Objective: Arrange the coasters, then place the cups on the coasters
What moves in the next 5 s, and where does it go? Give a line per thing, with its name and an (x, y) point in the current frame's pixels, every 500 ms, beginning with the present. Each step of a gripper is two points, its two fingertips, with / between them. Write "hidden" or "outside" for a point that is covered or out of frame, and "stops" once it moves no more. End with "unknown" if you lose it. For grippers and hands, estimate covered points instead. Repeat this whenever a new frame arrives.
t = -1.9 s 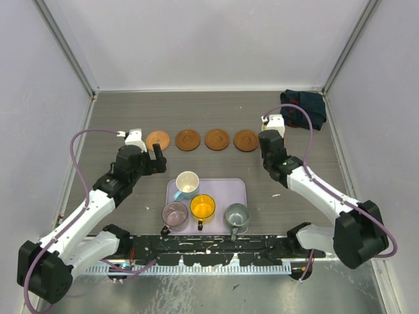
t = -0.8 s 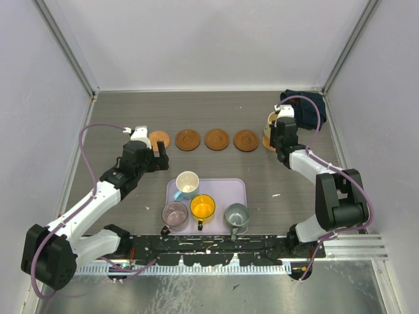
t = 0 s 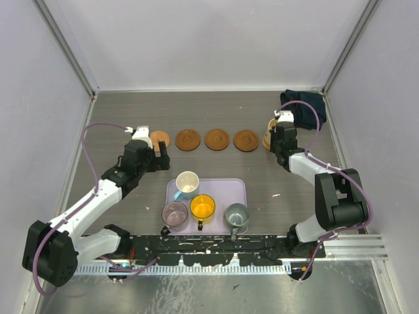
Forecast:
robot's right gripper: (275, 142)/(278, 142) (275, 144)/(278, 144) (276, 143)/(279, 143) (275, 142)/(279, 142) (275, 143)/(278, 143) (275, 143)/(279, 143) (275, 143)/(279, 144) (275, 144)/(279, 144) (272, 142)/(283, 142) (275, 139)/(287, 142) (261, 151)/(273, 152)

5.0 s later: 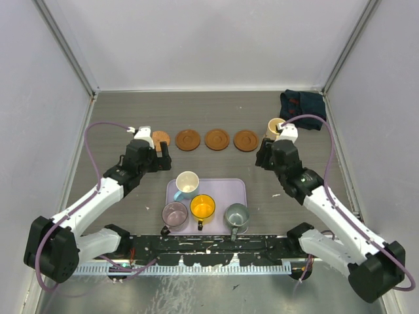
grey-green mug: (236, 218) (236, 218) (236, 218) (231, 213) (232, 208) (232, 207) (232, 207) (232, 205) (231, 204) (230, 198) (228, 192)
robot's right gripper: (258, 153)/(270, 155) (243, 188)/(253, 187) (237, 207)/(245, 205) (242, 208)/(245, 207) (239, 197)/(244, 196) (237, 187)/(244, 185) (234, 187)/(243, 184) (235, 196)/(244, 193) (240, 195)/(253, 190) (228, 182)/(241, 176) (228, 173)/(243, 168)

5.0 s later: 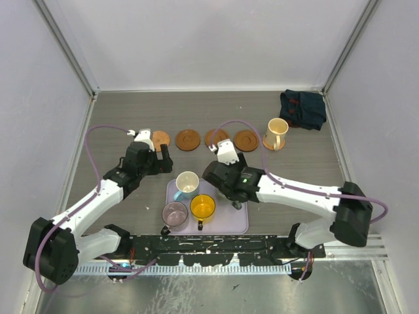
grey-green mug: (228, 192) (227, 191) (227, 191) (227, 191) (226, 191) (225, 190) hidden hidden hidden hidden (247, 134)
robot's right gripper: (227, 174)/(242, 169) (229, 189)/(248, 181) (231, 206)/(250, 196) (227, 204)/(243, 196) (229, 204)/(239, 199) (232, 205)/(237, 203) (232, 203)/(236, 201) (239, 189)/(243, 187) (238, 181)/(242, 180) (245, 165)/(249, 164) (246, 147)/(251, 147)

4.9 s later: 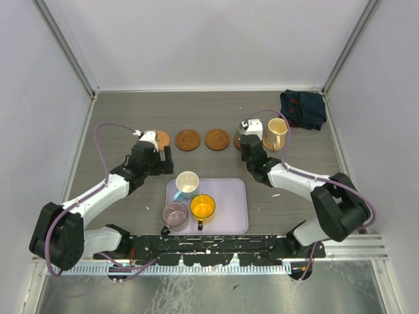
robot's right gripper: (246, 147)/(251, 147) (247, 147)/(251, 146) (247, 146)/(251, 146) (246, 147)/(250, 147) (246, 147)/(250, 146) (243, 144)/(252, 144) (245, 139)/(258, 140) (254, 132)/(270, 135) (225, 160)/(241, 157) (206, 207)/(228, 196) (198, 223)/(219, 210)

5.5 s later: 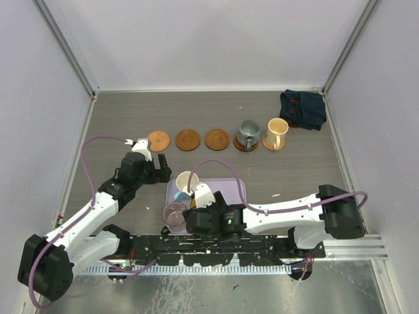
yellow cup with black handle: (203, 209) (205, 208) (207, 208) (208, 208) (207, 208) (206, 206) (206, 205) (217, 197) (227, 169) (218, 138) (218, 128)
robot's right gripper: (195, 224)/(216, 211) (212, 222)/(234, 212) (211, 223)/(227, 214) (211, 224)/(221, 218) (211, 222)/(221, 217) (211, 222)/(219, 217) (212, 220)/(216, 218) (222, 215)/(226, 214) (229, 186)/(233, 185) (216, 151)/(219, 151) (216, 142)/(219, 142)

